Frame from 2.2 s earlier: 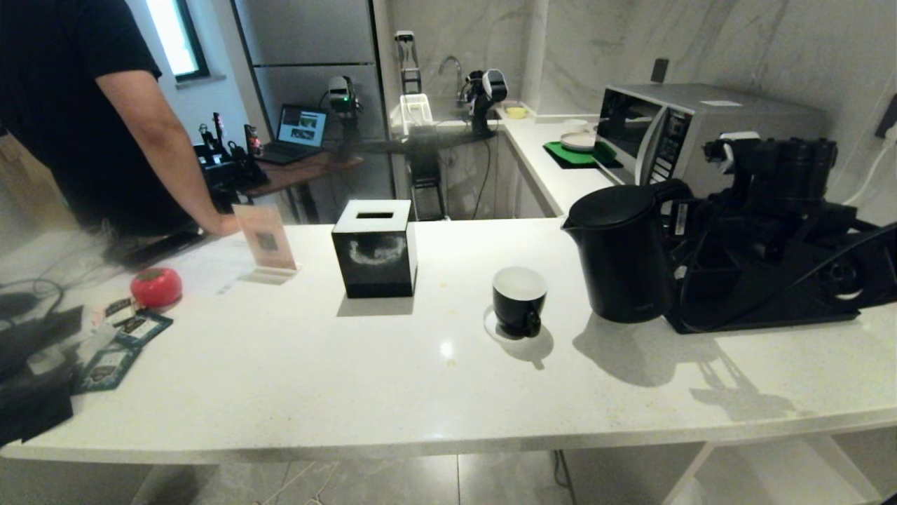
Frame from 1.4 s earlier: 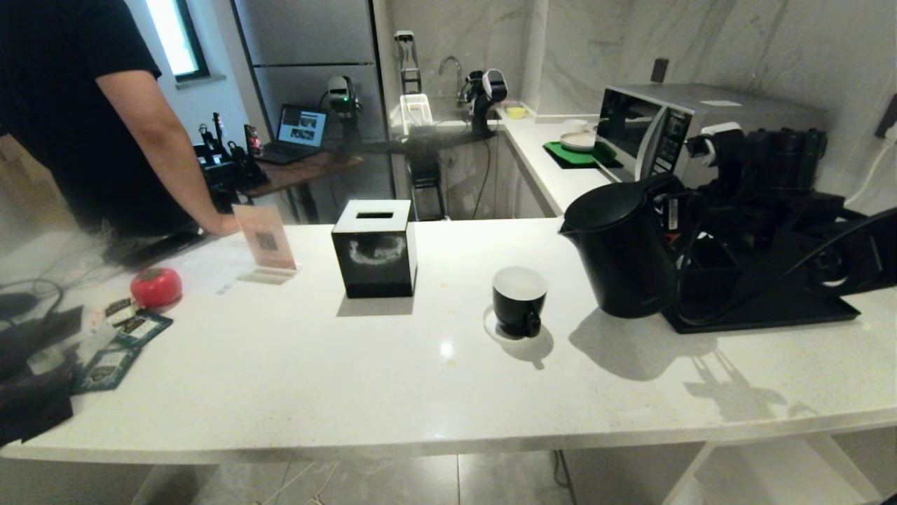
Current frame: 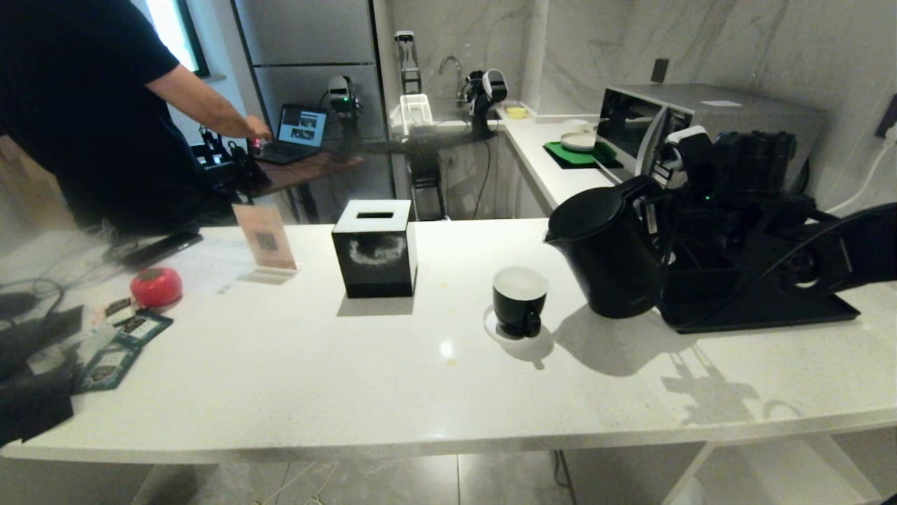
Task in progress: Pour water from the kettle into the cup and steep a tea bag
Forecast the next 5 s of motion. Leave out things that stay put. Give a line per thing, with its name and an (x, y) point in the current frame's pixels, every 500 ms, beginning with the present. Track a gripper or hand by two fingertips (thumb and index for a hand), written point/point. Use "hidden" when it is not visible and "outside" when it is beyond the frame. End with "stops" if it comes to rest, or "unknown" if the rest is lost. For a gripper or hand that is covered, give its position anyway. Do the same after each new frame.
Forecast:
hand on the right: (259, 137)/(271, 140) (258, 139)/(268, 143) (259, 139)/(269, 144) (259, 136)/(269, 142) (259, 135)/(268, 141) (258, 136)/(267, 142) (259, 138)/(268, 143) (258, 138)/(268, 144) (253, 119)/(263, 123) (249, 69)/(258, 68) (272, 65)/(284, 70)
robot's right gripper: (657, 183)/(672, 179) (651, 185)/(666, 181) (647, 176)/(661, 172) (644, 179)/(658, 174) (640, 179)/(654, 173) (636, 175)/(650, 168) (632, 176)/(645, 169) stops

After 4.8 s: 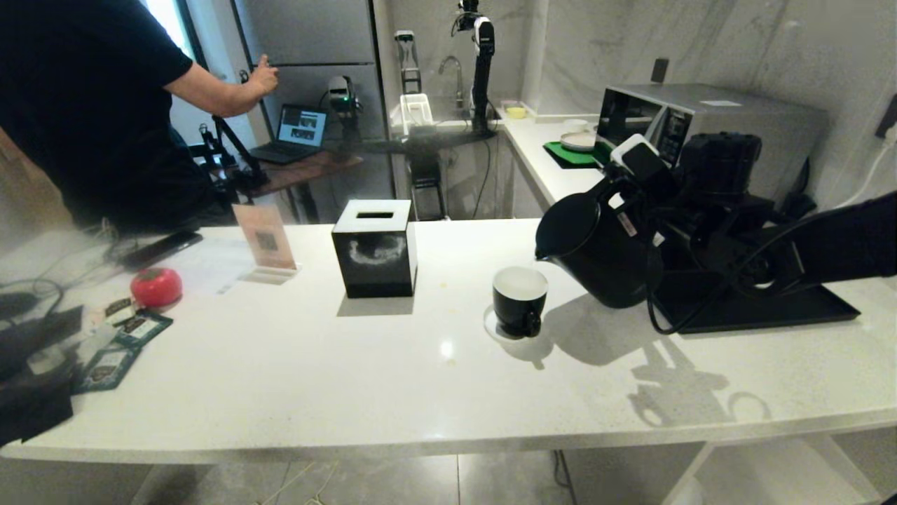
pink bowl: (514, 107) (514, 107) (514, 107) (514, 107) (514, 107) (514, 107) (514, 106) (509, 104) (504, 101) (498, 98) (490, 99)
hand on the right: (264, 60)/(276, 69) (286, 71)/(296, 73) (308, 86)/(318, 90) (325, 108)/(335, 108) (329, 108)/(339, 106) (335, 110)/(345, 105) (339, 114)/(349, 110) (336, 110)/(346, 106) (330, 107)/(340, 101) (323, 112)/(333, 109) (315, 114)/(323, 116)

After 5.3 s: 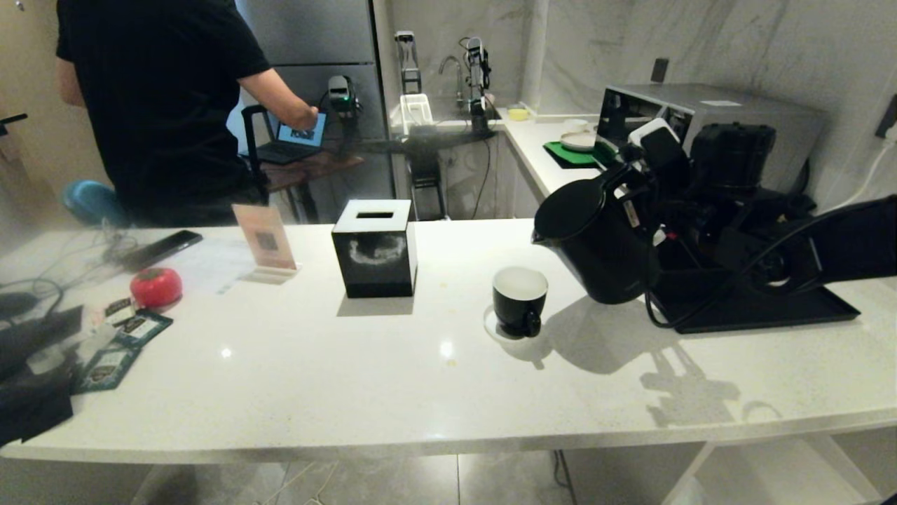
black electric kettle: (600, 236) (605, 234) (624, 234) (644, 236) (653, 235) (668, 234) (708, 234) (776, 240) (838, 246) (860, 252) (869, 259)
pink bowl: (485, 100) (478, 103) (472, 107) (469, 111) (468, 115) hidden hidden hidden hidden hidden hidden
hand on the right: (311, 111)/(317, 115) (319, 118)/(324, 123) (324, 122)/(330, 129) (329, 128)/(334, 137) (332, 137)/(336, 147) (333, 137)/(337, 147) (332, 136)/(337, 145) (327, 131)/(333, 138) (322, 125)/(329, 130) (326, 121)/(336, 124) (330, 118)/(342, 117)
robot's right gripper: (636, 168)/(650, 161) (644, 165)/(659, 160) (667, 170)/(683, 166) (701, 169)/(719, 166) (715, 169)/(733, 167) (730, 173)/(747, 174) (779, 179)/(797, 182) (862, 190)/(882, 195) outside outside outside

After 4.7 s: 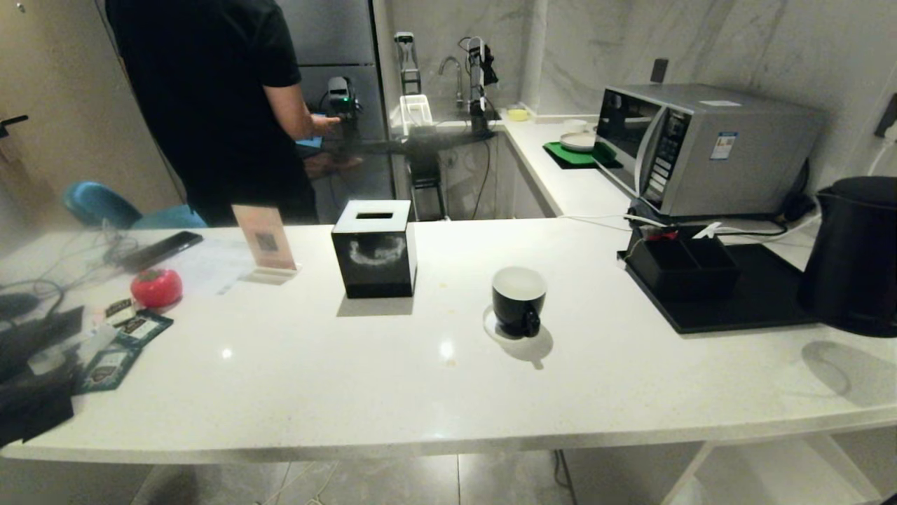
black electric kettle: (869, 255) (869, 262) (863, 254) (849, 246) (835, 242) (821, 238) (815, 241) (811, 244) (804, 242) stops
hand on the right: (328, 119)/(341, 121) (330, 116)/(343, 115) (324, 115)/(336, 111) (326, 121)/(339, 119) (323, 122)/(336, 122) (318, 122)/(332, 124) (316, 124)/(330, 128) (318, 126)/(332, 130) (323, 134)/(337, 138) stops
robot's right gripper: outside outside outside outside outside outside (891, 215)/outside (882, 220)/(896, 228) (872, 219)/(886, 226) (868, 224)/(882, 231) (867, 227)/(881, 234)

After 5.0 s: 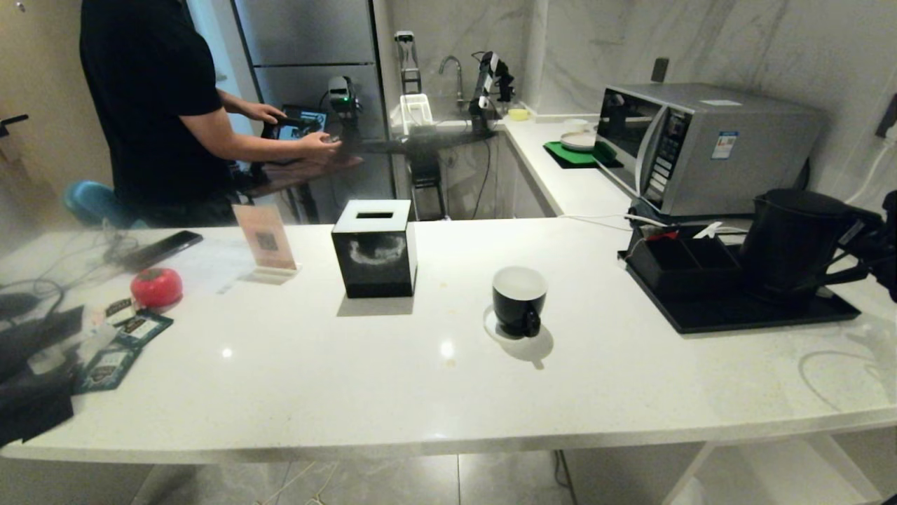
robot's right gripper: (867, 227)/(881, 234) (861, 225)/(886, 238) (852, 217)/outside (848, 221)/outside (847, 234)/outside (852, 243)/outside (858, 256)/outside (885, 277)/outside outside outside outside

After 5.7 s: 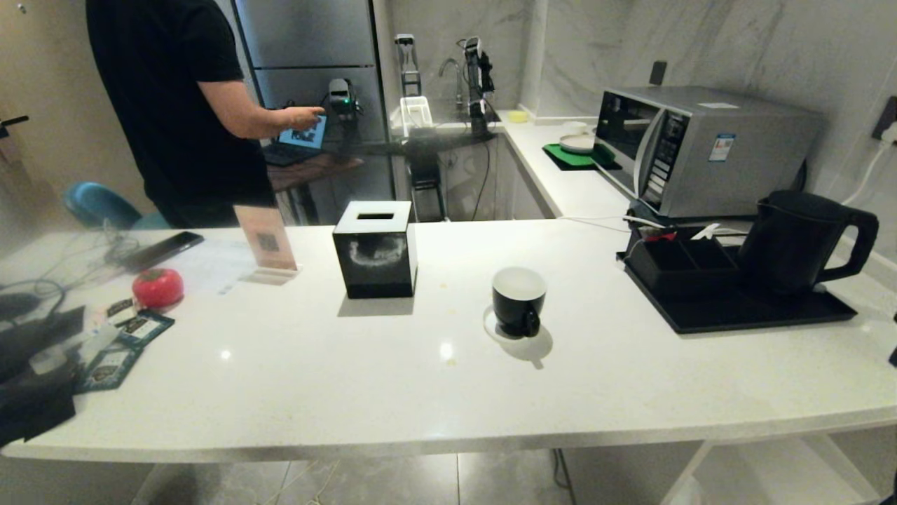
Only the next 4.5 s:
yellow bowl: (517, 116) (517, 116) (517, 116) (517, 116) (517, 116) (517, 116) (517, 116) (516, 116) (506, 114) (487, 114)
hand on the right: (311, 109)/(325, 109) (307, 123)/(322, 128) (306, 139)/(321, 147) (311, 148)/(328, 157) (313, 151)/(329, 163) (314, 155)/(329, 166) (315, 156)/(331, 167) (317, 151)/(335, 159) (317, 135)/(332, 139) (314, 128)/(329, 129)
robot's right gripper: outside (876, 319)/(879, 319) (880, 373)/(883, 373) outside outside outside outside outside outside outside

